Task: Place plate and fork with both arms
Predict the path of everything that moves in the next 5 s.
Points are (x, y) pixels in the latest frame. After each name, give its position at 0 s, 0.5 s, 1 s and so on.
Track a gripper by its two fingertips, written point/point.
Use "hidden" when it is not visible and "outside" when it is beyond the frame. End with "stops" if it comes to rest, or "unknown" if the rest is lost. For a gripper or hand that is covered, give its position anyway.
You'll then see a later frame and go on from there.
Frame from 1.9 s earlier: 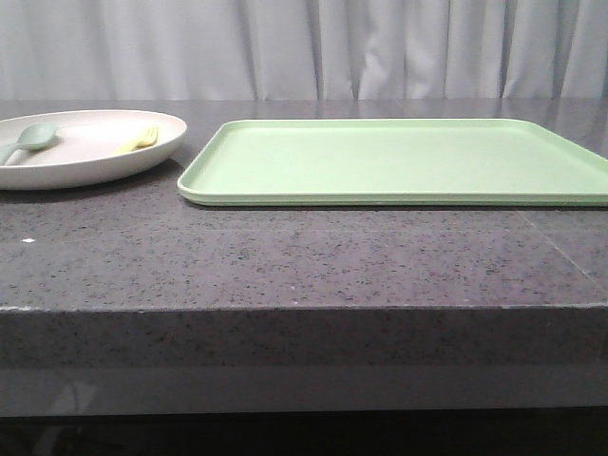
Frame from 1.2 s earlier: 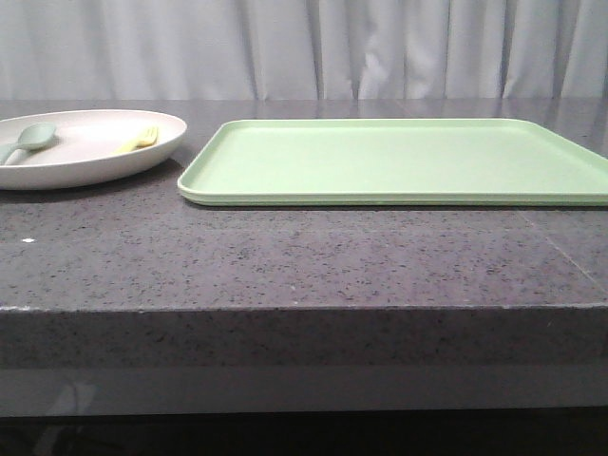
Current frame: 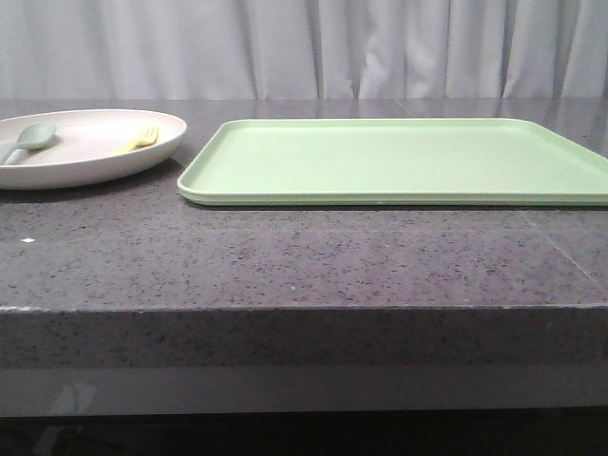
pale pink plate: (74, 149) (74, 149) (74, 149) (74, 149) (74, 149) (74, 149) (74, 149) (74, 149) (76, 148) (89, 127) (113, 71)
yellow fork: (132, 144) (132, 144) (132, 144) (132, 144) (132, 144) (132, 144) (132, 144) (132, 144) (133, 145) (148, 124) (183, 68)
pale green spoon: (21, 145) (21, 145) (21, 145) (21, 145) (21, 145) (21, 145) (21, 145) (21, 145) (23, 143) (37, 119) (61, 64)
robot's left gripper: outside outside outside outside outside outside outside outside outside outside (13, 76)/(16, 74)

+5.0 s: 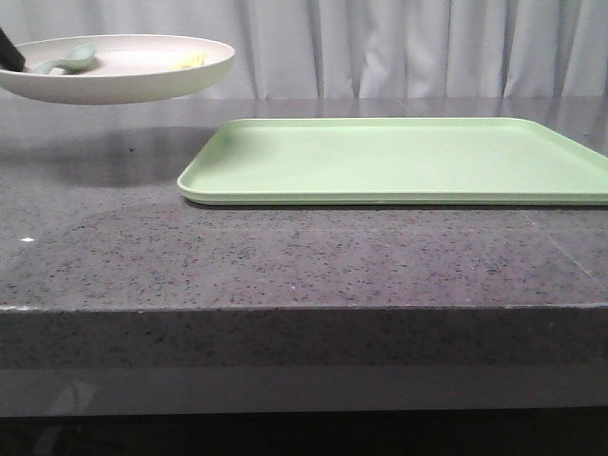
pale pink plate: (113, 69) (247, 69) (314, 103) (364, 144) stops
yellow fork: (183, 66) (309, 70) (370, 105) (413, 145) stops
pale green spoon: (62, 63) (201, 60) (264, 95) (307, 138) stops
robot's left gripper: (15, 75)/(17, 73) (151, 67)/(154, 65) (242, 107)/(244, 105) (266, 144)/(270, 142) (229, 117)/(261, 104) outside outside outside stops
robot's right gripper: outside outside outside outside outside outside outside outside outside outside (435, 27)/(481, 29)

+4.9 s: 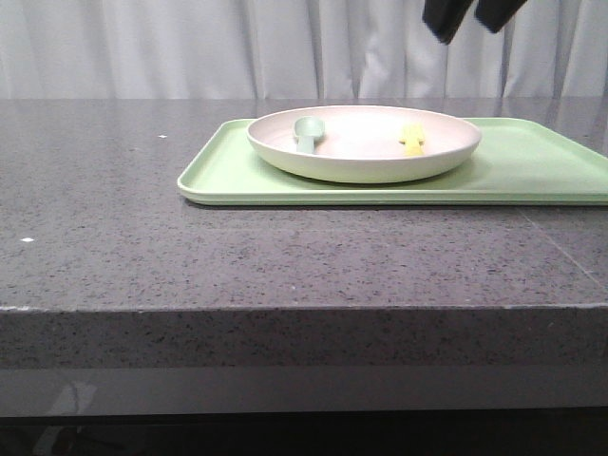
yellow fork: (413, 145) (413, 145) (413, 145) (413, 145) (413, 145) (415, 146) (434, 121) (467, 91) (535, 132) (540, 158) (545, 160)
robot's right gripper: (441, 15)/(490, 17) (396, 80)/(435, 80) (407, 102)/(444, 107) (401, 116)/(436, 123) (397, 129)/(431, 135) (404, 140)/(421, 142) (406, 139)/(421, 142) (457, 72)/(472, 74) (524, 127)/(539, 130) (520, 150)/(544, 154) (524, 125)/(557, 130)

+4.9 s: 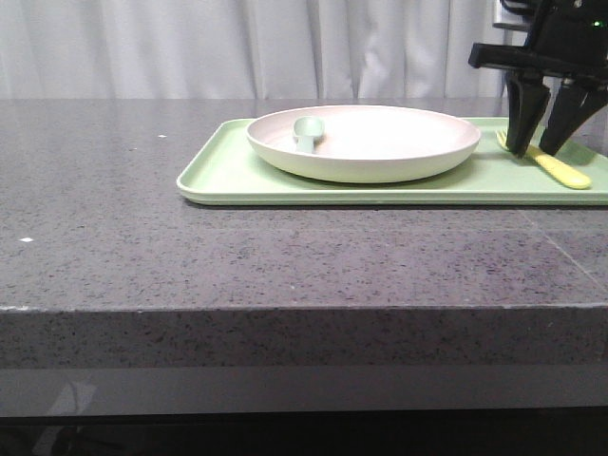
robot's right gripper: (520, 146)/(553, 151) (529, 2)/(565, 5) outside outside stops

